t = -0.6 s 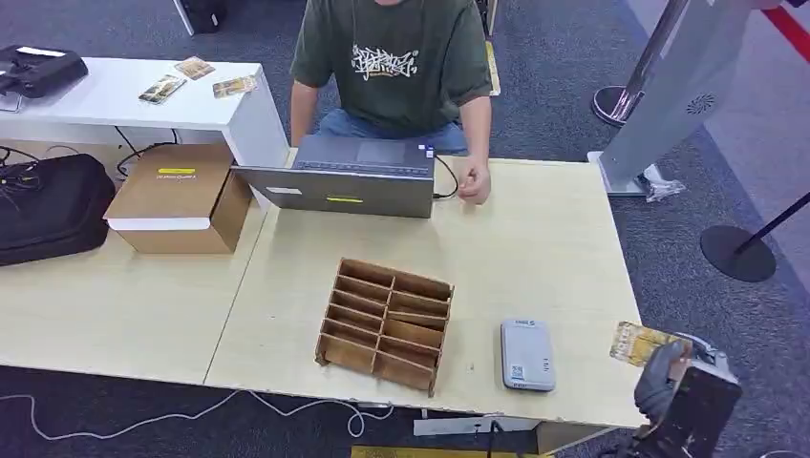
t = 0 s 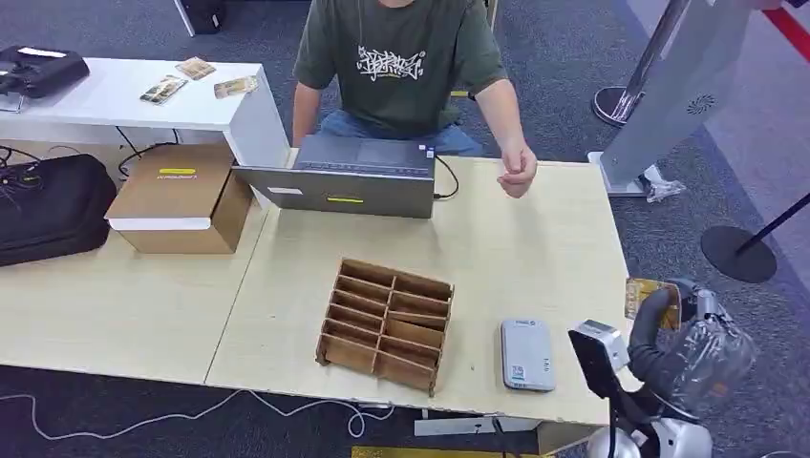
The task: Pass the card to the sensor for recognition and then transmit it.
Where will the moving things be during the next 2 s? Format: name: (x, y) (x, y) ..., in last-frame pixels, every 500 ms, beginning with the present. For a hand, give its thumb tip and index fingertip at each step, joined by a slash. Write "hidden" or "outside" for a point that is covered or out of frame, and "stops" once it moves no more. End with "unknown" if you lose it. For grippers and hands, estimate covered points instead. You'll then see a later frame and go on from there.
yellow printed card: (653, 304) (601, 217) (544, 148) (490, 115) (475, 111)
gloved robot hand: (664, 295)/(671, 282) (604, 205)/(617, 196) (545, 140)/(559, 130) (497, 119)/(506, 101) (489, 120)/(497, 103)
human hand on the right: (511, 170)/(501, 180) (537, 162)/(530, 184) (532, 145)/(527, 174) (487, 118)/(482, 140) (480, 105)/(466, 114)

